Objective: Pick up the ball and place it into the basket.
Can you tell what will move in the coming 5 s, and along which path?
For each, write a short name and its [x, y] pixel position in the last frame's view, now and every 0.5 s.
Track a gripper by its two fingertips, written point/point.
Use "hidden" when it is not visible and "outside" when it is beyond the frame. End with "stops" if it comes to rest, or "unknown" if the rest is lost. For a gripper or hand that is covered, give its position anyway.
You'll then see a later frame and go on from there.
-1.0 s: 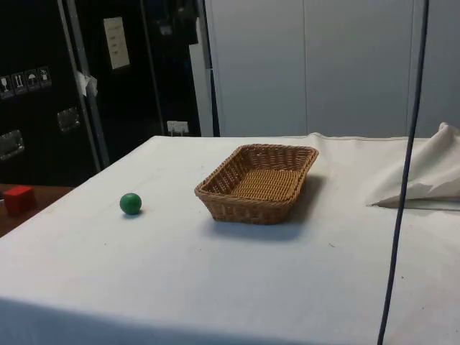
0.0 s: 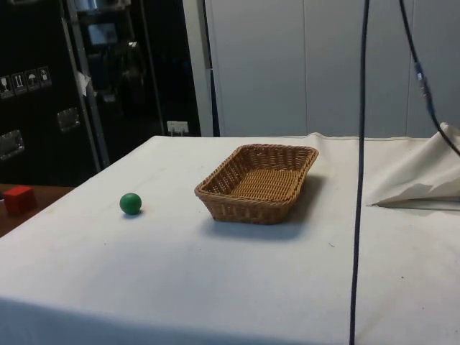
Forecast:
green ball: [131, 203] [131, 203] [131, 203] [131, 203] [131, 203] [131, 203] [131, 203] [130, 205] [128, 199] [134, 179] [144, 157]
robot gripper: [114, 124]/[137, 109] [110, 147]/[132, 132] [106, 170]/[126, 155] [110, 185]/[130, 169] [115, 200]/[133, 183] [119, 213]/[136, 195] [119, 216]/[136, 198] [121, 217]/[134, 203] [122, 211]/[131, 198] [127, 191]/[137, 178] [137, 168]/[147, 155]

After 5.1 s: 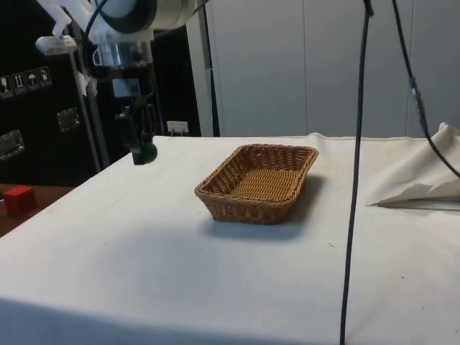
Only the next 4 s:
green ball: [147, 152] [165, 139] [187, 137] [213, 155] [234, 168] [242, 179] [249, 189] [260, 194] [274, 194]
robot gripper: [139, 163]/[149, 151] [157, 149]/[166, 138] [180, 148]/[188, 136] [208, 166]/[214, 153] [229, 179]/[234, 167] [236, 189]/[241, 177] [244, 199]/[248, 187] [246, 195]/[251, 181] [244, 182]/[252, 166]

